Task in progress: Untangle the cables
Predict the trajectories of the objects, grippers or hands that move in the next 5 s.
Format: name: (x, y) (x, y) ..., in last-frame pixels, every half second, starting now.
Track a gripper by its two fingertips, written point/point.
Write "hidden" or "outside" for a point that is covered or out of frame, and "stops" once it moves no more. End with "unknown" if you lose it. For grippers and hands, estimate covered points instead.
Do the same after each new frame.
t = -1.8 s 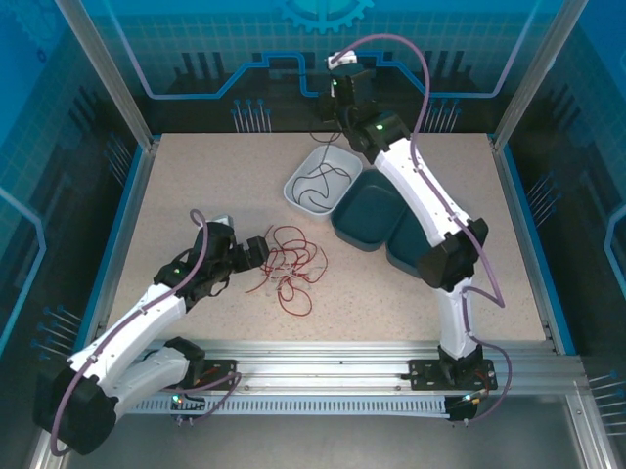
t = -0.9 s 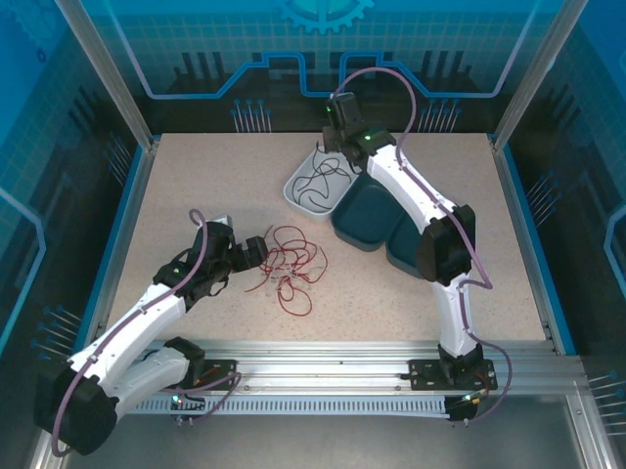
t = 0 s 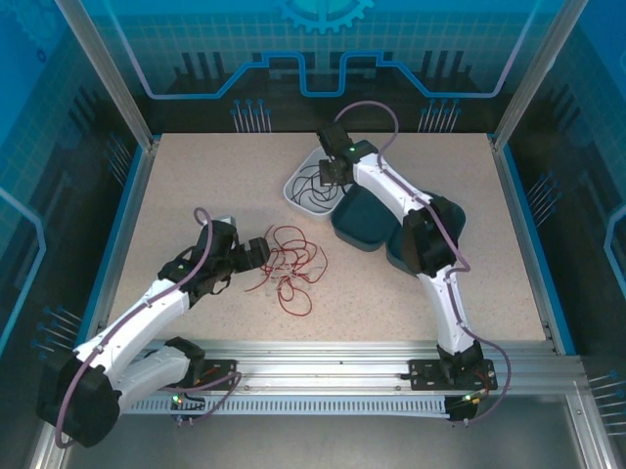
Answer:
red cable: (299, 278) (299, 278) (299, 278) (299, 278) (299, 278) (299, 278) (299, 278) (296, 278) (299, 259) (309, 228) (327, 214)
thin white cable: (290, 275) (290, 275) (290, 275) (290, 275) (290, 275) (290, 275) (290, 275) (289, 275) (291, 270) (302, 262) (306, 265)
robot's left gripper: (229, 256)/(262, 248) (229, 257)/(262, 248) (229, 257)/(262, 248) (231, 257)/(263, 248) (244, 258)/(270, 249) (250, 260)/(275, 250) (253, 263)/(278, 254) (259, 264)/(277, 259) (264, 263)/(275, 259) stops
robot's right gripper: (334, 178)/(334, 178) (333, 186)/(334, 186) (332, 177)/(338, 176) (326, 189)/(335, 188) (329, 250)/(342, 248) (321, 263)/(332, 264) (324, 263)/(325, 264) (317, 251)/(318, 251) (312, 226)/(313, 226) (327, 193)/(328, 193) (343, 173)/(343, 173)

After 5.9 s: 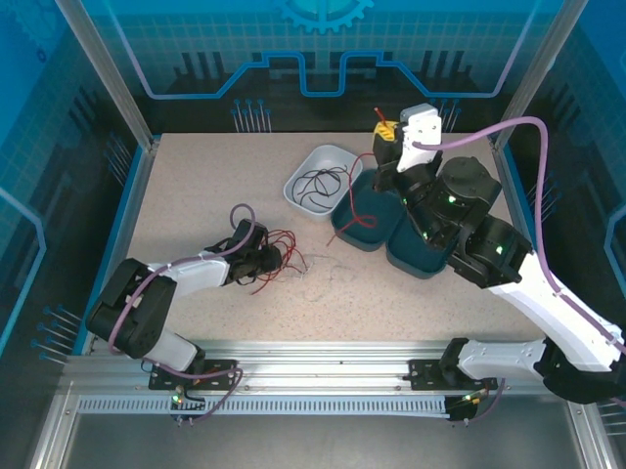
red cable: (359, 191) (387, 178) (389, 179) (384, 183) (372, 194) (365, 210) stops
robot's left gripper: (265, 263)/(276, 259) (251, 257)/(280, 248) (240, 253)/(272, 243) (233, 250)/(265, 240) (227, 254)/(258, 242) (226, 256)/(256, 243) (225, 256)/(255, 243) (226, 257)/(256, 244) stops
robot's right gripper: (382, 126)/(383, 126) (416, 115)/(417, 115) (412, 122)/(413, 122) (406, 127)/(407, 127) (390, 145)/(390, 145) (376, 168)/(376, 168) (381, 177)/(382, 177) (380, 195)/(381, 195) (374, 200)/(387, 199) (381, 179)/(407, 177) (381, 184)/(395, 183)

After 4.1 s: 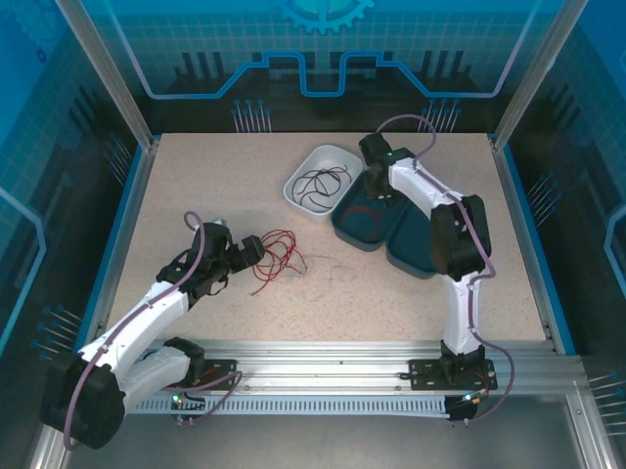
red cable: (283, 251) (283, 251) (283, 251) (283, 251) (283, 251) (283, 251) (283, 251) (283, 251) (283, 251) (276, 250) (272, 243)
robot's left gripper: (226, 260)/(256, 247) (227, 261)/(257, 248) (228, 261)/(258, 248) (229, 263)/(259, 250) (230, 263)/(259, 250) (229, 260)/(258, 247) (218, 259)/(246, 243) stops
robot's right gripper: (374, 195)/(391, 193) (384, 180)/(405, 178) (380, 187)/(392, 187) (383, 191)/(384, 191) (379, 200)/(387, 198) (374, 180)/(394, 176) (294, 229)/(307, 223) (277, 243)/(288, 233) (277, 250)/(288, 236) (267, 240)/(275, 230) (267, 231)/(267, 231)

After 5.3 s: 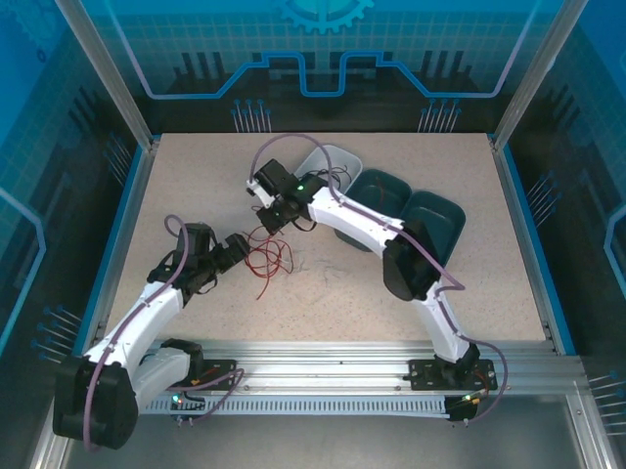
red cable: (270, 238) (265, 216) (296, 200) (335, 202) (362, 206) stops
robot's left gripper: (216, 265)/(242, 246) (219, 263)/(245, 244) (221, 264)/(247, 246) (223, 263)/(248, 245) (223, 265)/(249, 247) (224, 264)/(249, 246) (224, 264)/(249, 246) (224, 264)/(249, 246) (224, 265)/(250, 248) (218, 273)/(244, 253) (205, 275)/(229, 252)
robot's right gripper: (269, 220)/(269, 220) (275, 200)/(276, 199) (314, 179)/(315, 179) (378, 172)/(379, 172) (381, 178)/(382, 178) (380, 195)/(381, 194) (376, 198)/(377, 198) (373, 191)/(388, 186) (343, 205)/(359, 199) (287, 238)/(300, 232) (262, 245)/(271, 240)

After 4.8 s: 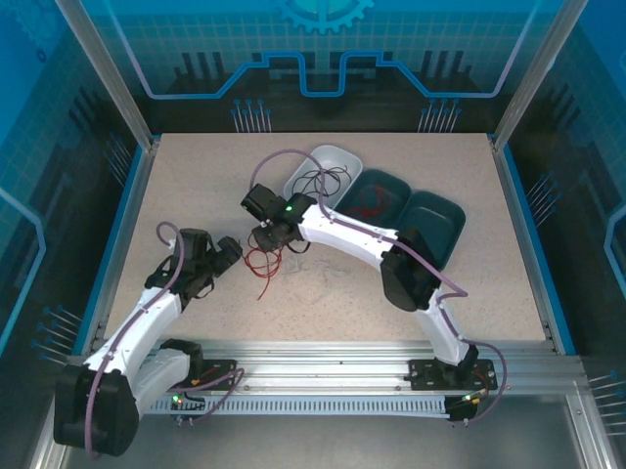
red cable: (265, 263) (265, 263) (265, 265) (263, 259) (259, 250) (259, 238) (276, 228) (277, 230) (279, 228) (281, 226) (295, 214)
robot's left gripper: (208, 271)/(233, 249) (203, 279)/(227, 256) (203, 280)/(227, 256) (205, 280)/(228, 257) (212, 275)/(235, 253) (227, 265)/(247, 248) (234, 252)/(250, 238) (243, 234)/(250, 217) (258, 222)/(263, 208) (264, 217)/(264, 217) (248, 229)/(249, 229)
robot's right gripper: (266, 242)/(277, 236) (263, 254)/(269, 250) (264, 259)/(267, 257) (259, 255)/(261, 255) (256, 236)/(256, 235) (265, 224)/(265, 224) (286, 217)/(287, 217) (289, 220)/(290, 220) (284, 220)/(284, 220) (288, 218)/(289, 217) (319, 206)/(319, 206)

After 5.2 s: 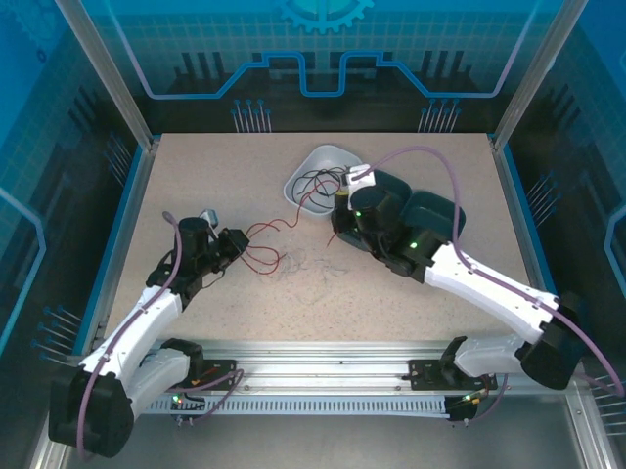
red cable: (306, 204) (358, 178) (369, 178) (375, 183) (373, 192) (369, 201) (367, 208) stops
robot's left gripper: (244, 240)/(247, 237) (239, 242)/(261, 228) (233, 241)/(256, 227) (231, 241)/(255, 228) (231, 241)/(254, 228) (231, 241)/(254, 227) (232, 243)/(255, 229) (226, 251)/(251, 236) (219, 257)/(245, 240) (207, 265)/(231, 242) (203, 268)/(227, 245)
robot's right gripper: (341, 195)/(342, 194) (370, 156)/(371, 156) (384, 151)/(384, 150) (392, 154)/(393, 154) (384, 166)/(385, 166) (378, 180)/(378, 180) (374, 200)/(374, 200) (369, 206)/(380, 205) (358, 194)/(372, 192) (276, 223)/(287, 217) (264, 248)/(273, 241)

